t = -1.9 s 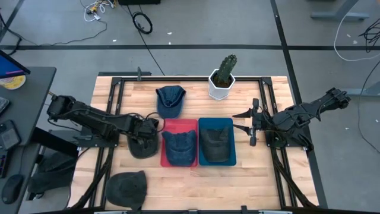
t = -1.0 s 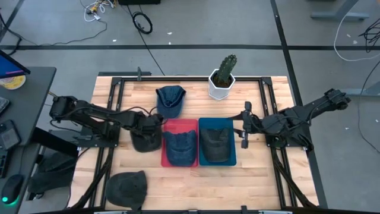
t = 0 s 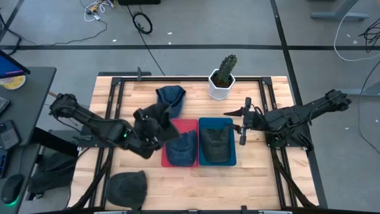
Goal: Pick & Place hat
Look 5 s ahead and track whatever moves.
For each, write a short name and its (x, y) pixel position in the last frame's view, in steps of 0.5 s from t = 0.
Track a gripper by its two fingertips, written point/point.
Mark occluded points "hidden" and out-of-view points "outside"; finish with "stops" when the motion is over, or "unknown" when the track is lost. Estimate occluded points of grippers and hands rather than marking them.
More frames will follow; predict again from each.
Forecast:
black baseball cap: (159, 124) (173, 152) (182, 172) (185, 180) (188, 184) (191, 183) (193, 182) (193, 183) (196, 183) (205, 168) (212, 147)
robot's left gripper: (163, 121)/(164, 122) (180, 151)/(180, 152) (187, 176)/(186, 177) (186, 193)/(185, 195) (189, 191)/(188, 192) (195, 188)/(194, 189) (195, 188)/(194, 189) (196, 186)/(195, 188) (196, 185)/(194, 189) (199, 176)/(193, 188) (190, 156)/(189, 166)
robot's right gripper: (222, 122)/(224, 114) (220, 127)/(220, 119) (221, 145)/(219, 136) (225, 168)/(221, 160) (215, 171)/(212, 163) (212, 173)/(208, 164) (209, 171)/(206, 163) (206, 177)/(202, 169) (207, 172)/(207, 171) (223, 156)/(222, 155) (221, 140)/(220, 139)

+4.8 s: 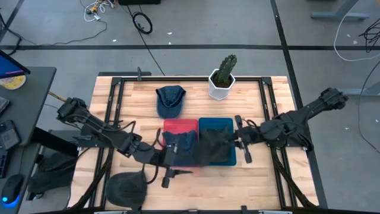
black baseball cap: (211, 147) (213, 146) (216, 145) (218, 144) (220, 144) (220, 144) (218, 144) stops
robot's left gripper: (195, 161)/(193, 173) (186, 159)/(185, 169) stops
robot's right gripper: (221, 143)/(221, 143) (223, 142)/(222, 141) (229, 142)/(228, 141) (229, 136)/(229, 135) (231, 138)/(230, 137) (232, 146)/(231, 145) (222, 133)/(222, 132) (218, 133)/(218, 132) (215, 132)/(215, 131) (214, 133)/(213, 129) (218, 131)/(218, 122)

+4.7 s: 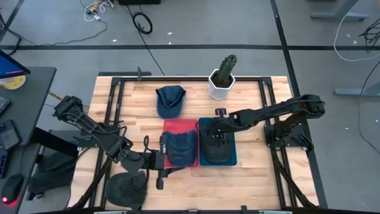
robot's left gripper: (186, 157)/(185, 167) (186, 157)/(185, 167) (186, 157)/(185, 167) (186, 157)/(185, 167) (186, 157)/(185, 168) (178, 164)/(178, 173) (156, 183)/(156, 191) (138, 202)/(142, 208) outside outside outside
robot's right gripper: (215, 131)/(214, 125) (220, 138)/(220, 130) (219, 142)/(219, 141) (218, 145)/(218, 145) (219, 143)/(219, 142) (221, 140)/(221, 139) (226, 136)/(225, 136) stops

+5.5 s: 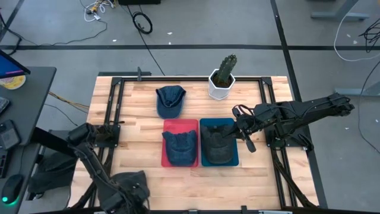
black baseball cap: (126, 190) (126, 190) (126, 190) (128, 189) (130, 195) (141, 199) (160, 177) (168, 168) (173, 164) (177, 161) (183, 158)
robot's left gripper: (139, 207)/(144, 213) (122, 199)/(128, 204) (120, 192)/(126, 196) (122, 192)/(128, 196) (123, 198)/(123, 198) (135, 198)/(135, 198) (156, 174)/(156, 174) (165, 160)/(165, 160) (169, 160)/(169, 160) (173, 157)/(173, 157) (175, 156)/(175, 158)
robot's right gripper: (224, 138)/(224, 137) (224, 138)/(224, 137) (224, 138)/(223, 137) (223, 137)/(223, 137) (222, 138)/(222, 137) (216, 141)/(215, 140) (208, 144)/(208, 143) (195, 154)/(194, 149) (185, 160)/(182, 146) (180, 162)/(177, 152) (182, 158)/(182, 157)

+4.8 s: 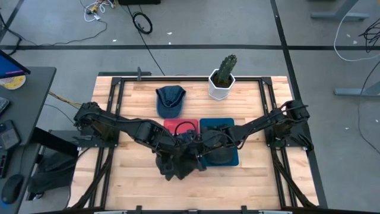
black baseball cap: (177, 160) (191, 154) (207, 146) (214, 142) stops
robot's left gripper: (173, 157)/(173, 157) (171, 155)/(171, 162) (170, 139)/(173, 148) (162, 134)/(167, 141) (155, 126)/(161, 132) (154, 123)/(160, 129) (154, 123)/(160, 129) (154, 123)/(160, 129) (156, 124)/(161, 130) (157, 111)/(162, 116) (162, 100)/(167, 106)
robot's right gripper: (180, 157)/(180, 156) (192, 150)/(192, 150) (214, 139)/(214, 139) (218, 130)/(218, 130) (217, 126)/(217, 126) (220, 130)/(220, 130) (218, 138)/(219, 137) (218, 138)/(218, 137) (219, 138)/(219, 132) (216, 129)/(216, 121) (217, 121)/(218, 114)

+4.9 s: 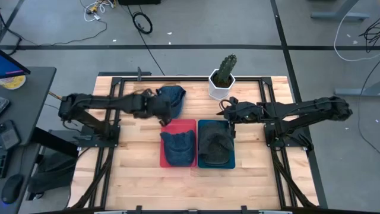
blue denim cap: (170, 101) (170, 101) (170, 101) (170, 101) (175, 102) (185, 80) (193, 102) (194, 125) (194, 132) stops
robot's left gripper: (161, 102)/(165, 108) (162, 100)/(166, 104) (155, 100)/(160, 103) (157, 102)/(162, 105) (163, 102)/(163, 103) (170, 82)/(170, 82) (180, 98)/(180, 98) (179, 121)/(179, 121) (186, 123)/(186, 123) (190, 127)/(190, 128) (182, 128)/(181, 131)
robot's right gripper: (216, 122)/(216, 115) (220, 121)/(221, 115) (220, 121)/(221, 115) (220, 121)/(221, 115) (219, 120)/(220, 114) (218, 120)/(219, 113) (208, 119)/(209, 111) (214, 127)/(216, 119) (205, 141)/(206, 133) (197, 144)/(197, 141) (199, 140)/(199, 139)

